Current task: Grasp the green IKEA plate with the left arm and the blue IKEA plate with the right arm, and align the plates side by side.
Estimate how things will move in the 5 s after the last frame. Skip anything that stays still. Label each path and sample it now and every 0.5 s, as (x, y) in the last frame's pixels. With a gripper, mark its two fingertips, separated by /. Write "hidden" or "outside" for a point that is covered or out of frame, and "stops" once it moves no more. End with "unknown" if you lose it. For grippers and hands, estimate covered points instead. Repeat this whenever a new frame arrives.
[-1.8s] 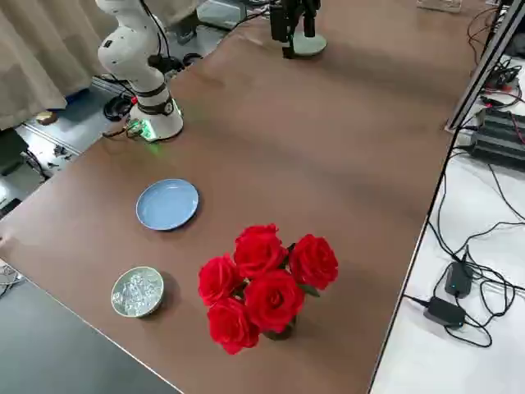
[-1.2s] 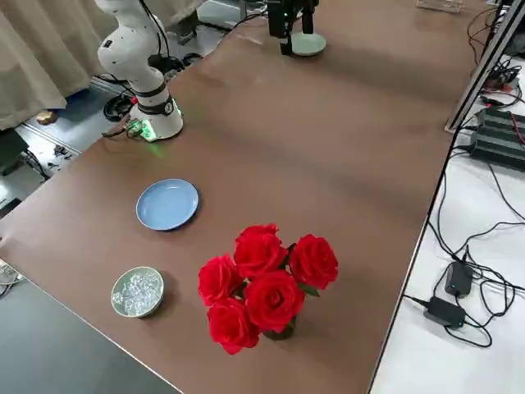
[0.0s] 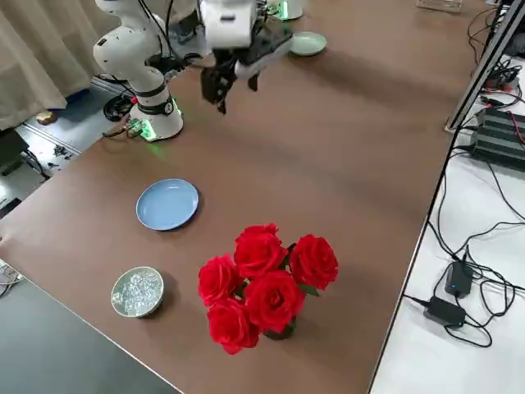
blue plate: (167, 204) (167, 204) (167, 204) (167, 204) (167, 204) (167, 204) (172, 202) (181, 197) (190, 192) (203, 186) (215, 181)
green plate: (306, 43) (306, 43) (306, 43) (306, 43) (306, 43) (306, 43) (308, 46) (311, 50) (314, 53) (318, 57) (321, 61)
left gripper: (223, 113)/(253, 90) (170, 156)/(195, 137) (160, 176)/(181, 161) (161, 189)/(178, 180) (163, 198)/(176, 189) (164, 207)/(174, 199) (172, 210)/(179, 202) (183, 207)/(188, 202) (194, 204)/(198, 200) (207, 199)/(211, 195) (219, 194)/(223, 190)
right gripper: outside (320, 13)/(331, 2) (314, 24)/(325, 15) (307, 39)/(317, 30) (307, 43)/(315, 35) (307, 48)/(313, 41) (310, 53)/(315, 47) (316, 58)/(319, 53) (321, 62)/(324, 59) (325, 67)/(328, 64) (328, 71)/(331, 69)

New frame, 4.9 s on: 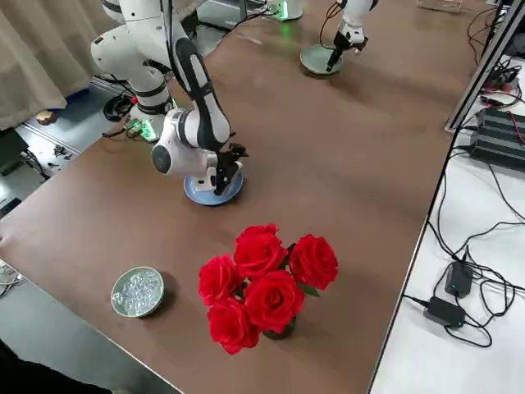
blue plate: (213, 182) (224, 178) (234, 173) (246, 165) (259, 156) (270, 148) (280, 140) (288, 134) (292, 130) (297, 126) (299, 125)
green plate: (321, 60) (322, 64) (326, 68) (327, 74) (324, 81) (321, 87) (317, 93) stops
left gripper: (217, 195)/(221, 190) (227, 190)/(230, 186) (236, 185)/(240, 181) (247, 178)/(250, 174) (260, 169)/(263, 165) (270, 161)/(274, 157) (279, 154)/(283, 150) (286, 148)/(290, 143) (290, 144)/(294, 138) (293, 141)/(299, 133) (294, 140)/(303, 130)
right gripper: (328, 71)/(331, 68) (329, 74)/(331, 72) (327, 78)/(330, 76) (325, 84)/(327, 81) (322, 92)/(324, 89) (319, 98)/(323, 95) (317, 104)/(323, 100) (316, 101)/(323, 96) (318, 87)/(326, 78) (320, 72)/(329, 61) (346, 41)/(352, 29)

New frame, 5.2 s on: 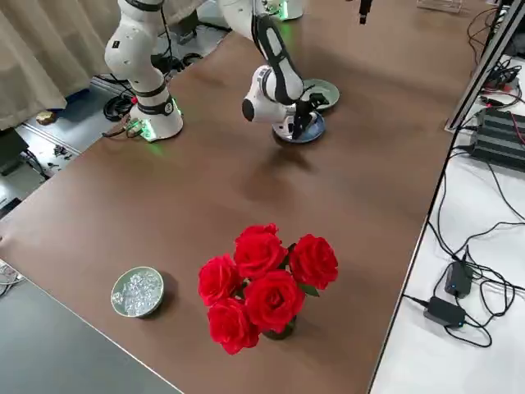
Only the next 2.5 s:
left gripper: (294, 140)/(304, 129) (312, 129)/(322, 122) (329, 119)/(341, 115) (327, 118)/(340, 111) (312, 124)/(326, 108) (300, 128)/(314, 106)

